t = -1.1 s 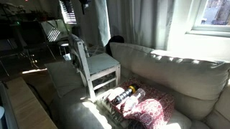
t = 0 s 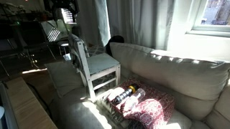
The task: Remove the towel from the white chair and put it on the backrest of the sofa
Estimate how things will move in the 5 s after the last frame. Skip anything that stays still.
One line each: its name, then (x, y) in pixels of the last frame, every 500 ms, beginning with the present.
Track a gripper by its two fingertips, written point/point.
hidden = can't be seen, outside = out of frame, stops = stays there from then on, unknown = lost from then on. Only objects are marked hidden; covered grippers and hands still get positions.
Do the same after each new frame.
grey and white striped towel: (77, 53) (77, 53) (77, 53) (77, 53) (77, 53) (77, 52) (77, 50) (77, 46) (78, 42) (79, 30) (83, 21)
gripper: (74, 22)/(57, 21) (75, 31)/(59, 30) (76, 30)/(60, 30) (79, 35)/(65, 35) (78, 38)/(72, 38) (77, 36)/(75, 36) (78, 34)/(76, 34) (78, 28)/(77, 28) (78, 27)/(77, 27) (80, 14)/(79, 14) outside

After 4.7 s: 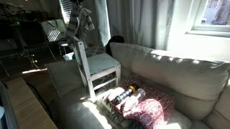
grey and white striped towel: (79, 25) (85, 20) (92, 15) (105, 17) (116, 26) (122, 31) (125, 35) (126, 38) (126, 44) (127, 47) (127, 47)
gripper: (81, 7)/(80, 7) outside outside (103, 0)/(102, 1) (115, 12)/(114, 13) (121, 18)/(120, 18) (125, 21)/(124, 21) (127, 27)/(127, 27) (129, 29)/(126, 30) (130, 26)/(124, 29) (128, 22)/(122, 26)

